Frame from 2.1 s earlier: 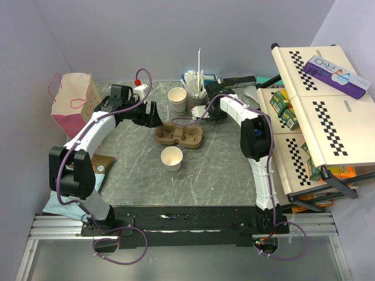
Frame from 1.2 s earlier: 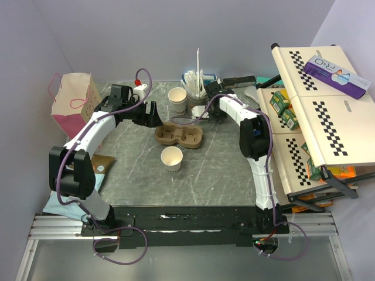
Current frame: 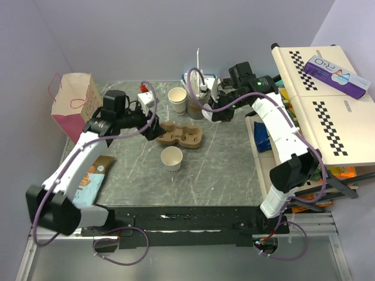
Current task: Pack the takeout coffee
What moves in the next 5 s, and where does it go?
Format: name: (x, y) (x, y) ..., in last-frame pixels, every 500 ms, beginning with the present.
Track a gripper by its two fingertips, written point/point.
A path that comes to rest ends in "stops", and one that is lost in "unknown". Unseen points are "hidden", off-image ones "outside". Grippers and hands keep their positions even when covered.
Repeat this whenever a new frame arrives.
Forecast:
white plastic cup lid: (210, 114) (191, 134) (190, 135) (191, 136) hidden (166, 147) (174, 155) (186, 178) (187, 180) (187, 179) (187, 176)
robot's left gripper: (157, 118)/(167, 131) (184, 122)/(185, 145) (190, 130)/(187, 147) (189, 136)/(188, 140) (174, 132)/(175, 136) (164, 146)/(166, 146) (163, 148)/(165, 146) (161, 144)/(165, 144) (153, 137)/(160, 140) (145, 134)/(153, 137) (142, 132)/(150, 135)
robot's right gripper: (212, 120)/(212, 120) (195, 137)/(195, 137) (192, 142)/(192, 142) (189, 137)/(189, 137) (201, 118)/(204, 113) (190, 132)/(194, 129) (181, 145)/(186, 142) (183, 148)/(188, 144) (199, 185)/(196, 174) (196, 188)/(192, 182) (196, 186)/(194, 185)

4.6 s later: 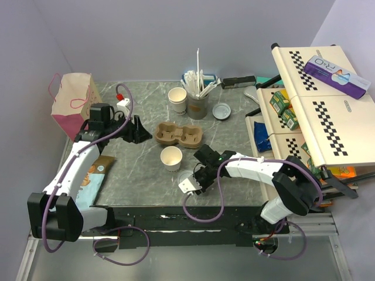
white plastic cup lid: (187, 179) (187, 175) hidden (176, 138) (171, 146) (171, 149) (172, 152) stops
robot's left gripper: (144, 133)/(152, 136) (142, 132)/(150, 135) (143, 131)/(151, 134) (144, 130)/(154, 138) (154, 139)/(162, 150) (156, 136)/(165, 147) (160, 142)/(169, 153) (162, 142)/(170, 153) (163, 144)/(171, 154) (164, 144)/(171, 155) (163, 148)/(171, 158)
robot's right gripper: (197, 188)/(193, 183) (194, 185)/(194, 185) (191, 149)/(191, 149) (178, 142)/(178, 142) (172, 139)/(172, 139) (174, 146)/(174, 146) (175, 147)/(176, 148) (176, 147)/(178, 148) (179, 148)/(181, 148) (180, 147)/(183, 147) (176, 150)/(180, 149)

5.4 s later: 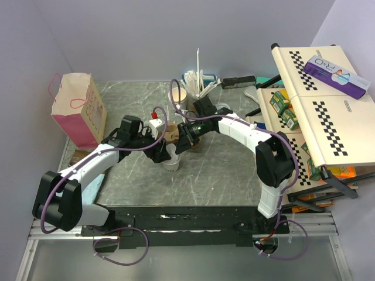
white plastic cup lid: (171, 153) (171, 150) (172, 149) (176, 149) (180, 151) (181, 151) (176, 154) (169, 155) (165, 156) stops
white paper coffee cup: (171, 158) (177, 158) (182, 158) stops
robot's left gripper: (163, 148)/(171, 158) (162, 149)/(170, 159) (163, 147)/(171, 157) (166, 144)/(173, 154) (171, 142)/(178, 152) (172, 142)/(179, 152) (173, 143)/(180, 153) (173, 143)/(180, 153) (153, 140)/(163, 148) (149, 147)/(157, 153) (160, 158)/(161, 166)
robot's right gripper: (176, 153)/(177, 152) (175, 148)/(175, 148) (176, 148)/(176, 148) (179, 146)/(179, 146) (183, 149)/(183, 149) (187, 147)/(187, 147) (190, 151)/(191, 151) (190, 149)/(191, 150) (192, 142)/(193, 142) (201, 139)/(202, 136) (203, 141)/(205, 137)

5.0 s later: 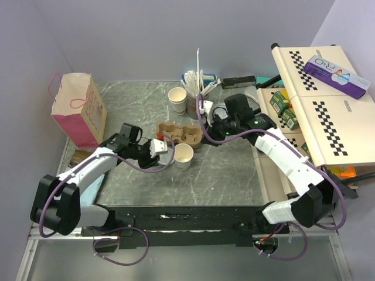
white plastic cup lid: (165, 156) (165, 156) (165, 156) (165, 154) (164, 146) (166, 140) (178, 145) (180, 145) (180, 145) (180, 148) (182, 150)
robot's left gripper: (158, 157)/(159, 165) (165, 161)/(165, 167) (165, 163)/(165, 168) (165, 164)/(165, 166) (163, 168)/(163, 168) (165, 145)/(165, 145) (178, 148)/(178, 148) (179, 141)/(179, 141) (178, 140)/(178, 140) (175, 143)/(175, 142) (175, 145)/(175, 144)
robot's right gripper: (202, 141)/(203, 137) (212, 134)/(215, 130) (214, 131)/(217, 127) (214, 131)/(217, 127) (215, 131)/(218, 127) (207, 136)/(210, 132) (198, 142)/(201, 139) (196, 145)/(199, 142) (189, 149)/(196, 145) (185, 149)/(193, 145) (184, 149)/(193, 144)

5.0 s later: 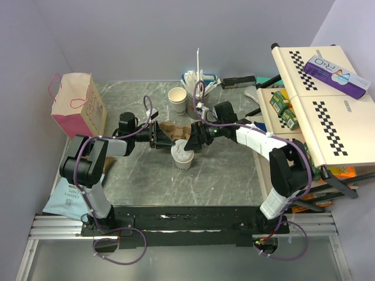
robot's right gripper: (184, 149)/(193, 144) (183, 150)/(192, 145) (182, 148)/(191, 144) (182, 149)/(191, 145) (184, 152)/(193, 147) (183, 154)/(192, 150) (184, 155)/(192, 151) (185, 155)/(191, 153) (185, 155)/(191, 153) (185, 155)/(190, 154) (186, 157)/(190, 158)

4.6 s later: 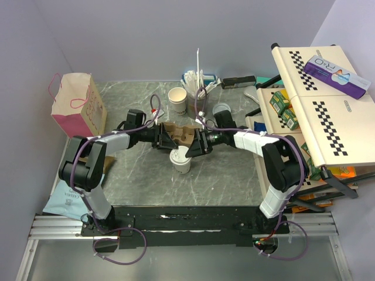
robot's left gripper: (176, 149)/(178, 148) (176, 151)/(178, 150) (176, 152)/(178, 151) (176, 152)/(177, 151) (176, 151)/(179, 150) (168, 148)/(172, 148) (168, 159)/(171, 158) (170, 159)/(173, 157) (173, 158)/(175, 155) stops

